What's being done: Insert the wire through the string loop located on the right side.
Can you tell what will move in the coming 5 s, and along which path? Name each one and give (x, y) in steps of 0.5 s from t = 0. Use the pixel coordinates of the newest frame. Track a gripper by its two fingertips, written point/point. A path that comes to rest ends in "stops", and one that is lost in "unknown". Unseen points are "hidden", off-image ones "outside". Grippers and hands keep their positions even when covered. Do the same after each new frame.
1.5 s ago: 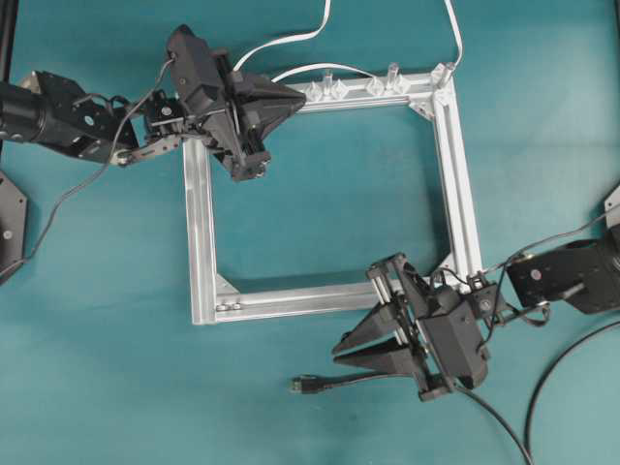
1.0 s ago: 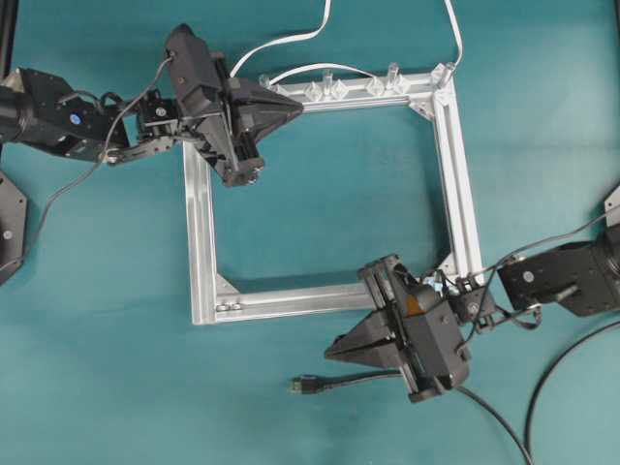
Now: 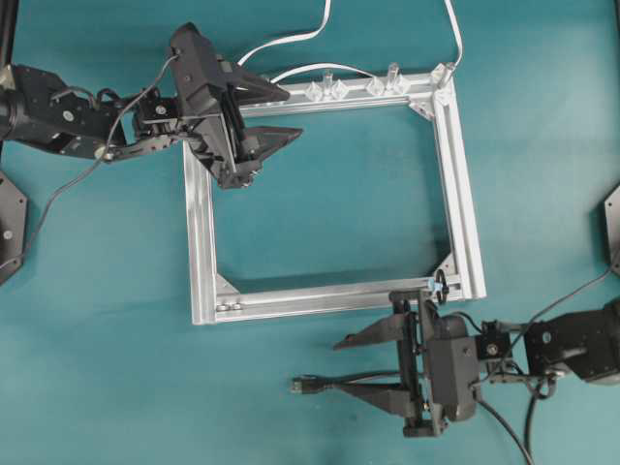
black USB cable: (471, 394) (471, 394) (471, 394) (471, 394) (472, 393) (474, 393) (475, 390) (477, 387) (483, 388) (502, 391) (522, 395)
robot's left gripper: (285, 90)/(302, 135) (285, 90)/(302, 135) (286, 92)/(302, 137) (288, 98)/(303, 143) (291, 107)/(305, 153) (292, 110)/(306, 156) stops
robot's right gripper: (340, 394)/(336, 344) (338, 400)/(335, 350) (332, 416)/(328, 368) (332, 414)/(328, 369) (332, 387)/(332, 379) (332, 383)/(332, 375) (328, 376)/(328, 368) (331, 374)/(331, 366) (331, 375)/(331, 367) (376, 389)/(376, 381) (444, 380)/(443, 372)

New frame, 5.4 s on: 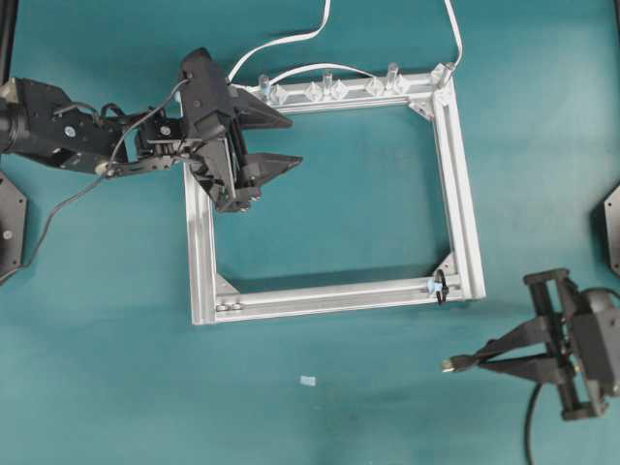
black USB cable: (536, 390) (544, 377) (553, 364) (559, 359) (560, 357) (560, 357) (560, 358) (558, 359) (561, 357) stops
robot's left gripper: (288, 118)/(302, 164) (288, 117)/(302, 163) (288, 118)/(302, 163) (288, 118)/(302, 163) (288, 118)/(302, 163) (288, 118)/(302, 163) (289, 115)/(302, 161) (289, 117)/(302, 163) (298, 132)/(309, 179) stops
robot's right gripper: (483, 363)/(482, 355) (508, 344)/(505, 336) (502, 309)/(501, 301) (498, 293)/(497, 285) (497, 291)/(496, 283) (497, 291)/(496, 283) (496, 291)/(495, 283) (489, 296)/(489, 288) (479, 287)/(478, 279) (463, 287)/(463, 280) (449, 287)/(449, 280)

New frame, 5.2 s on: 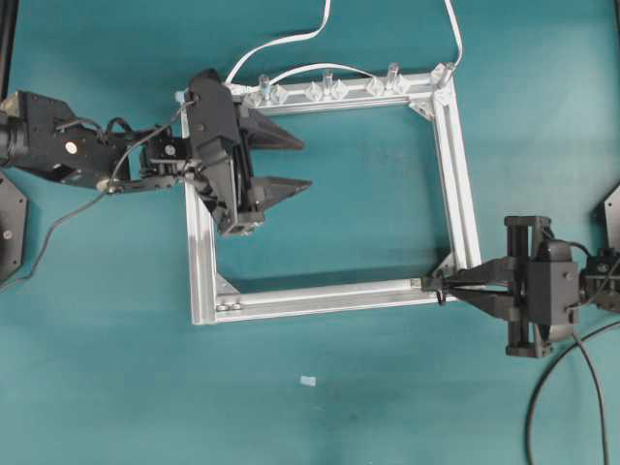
black USB cable: (562, 354) (562, 354) (562, 354) (562, 354) (562, 354) (562, 354) (562, 354) (561, 354) (560, 354) (553, 342) (529, 342)
robot's left gripper: (300, 140)/(310, 188) (306, 216)/(307, 267) (320, 231)/(319, 283) (399, 243)/(399, 298) (427, 253)/(427, 314) (433, 269)/(433, 303) (432, 276)/(432, 297) (431, 277)/(431, 297) (430, 281)/(430, 302) (417, 281)/(417, 301) (369, 269)/(368, 289)
robot's right gripper: (449, 287)/(449, 279) (449, 287)/(449, 279) (449, 287)/(449, 279) (449, 287)/(449, 279) (449, 287)/(449, 279) (449, 287)/(449, 279) (449, 287)/(449, 279) (449, 287)/(449, 279) (447, 316)/(450, 253) (458, 310)/(460, 247) (459, 309)/(461, 247)

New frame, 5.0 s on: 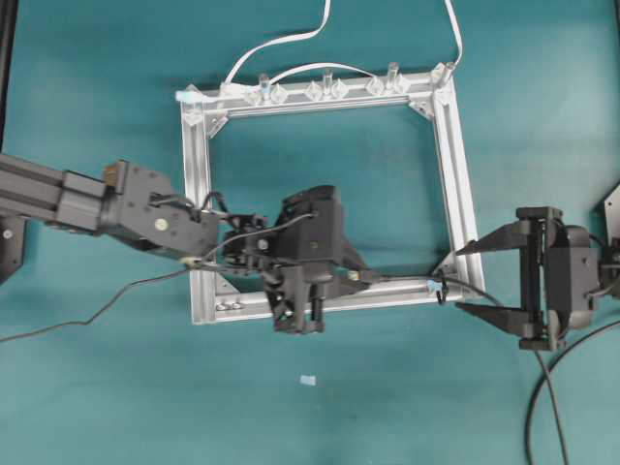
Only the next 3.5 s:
black USB cable: (528, 342) (491, 341) (466, 335) (453, 323) (447, 315) (449, 315) stops
robot's left gripper: (368, 269)/(367, 289) (309, 279)/(308, 300) (234, 291)/(233, 311) (179, 283)/(177, 302) (152, 283)/(152, 302) (151, 273)/(149, 312) (160, 252)/(154, 296) (150, 210)/(145, 256)
robot's right gripper: (459, 310)/(461, 247) (459, 309)/(461, 246) (459, 309)/(461, 247) (459, 308)/(461, 246) (456, 306)/(460, 244) (456, 305)/(459, 243) (457, 289)/(463, 225) (469, 279)/(476, 214)

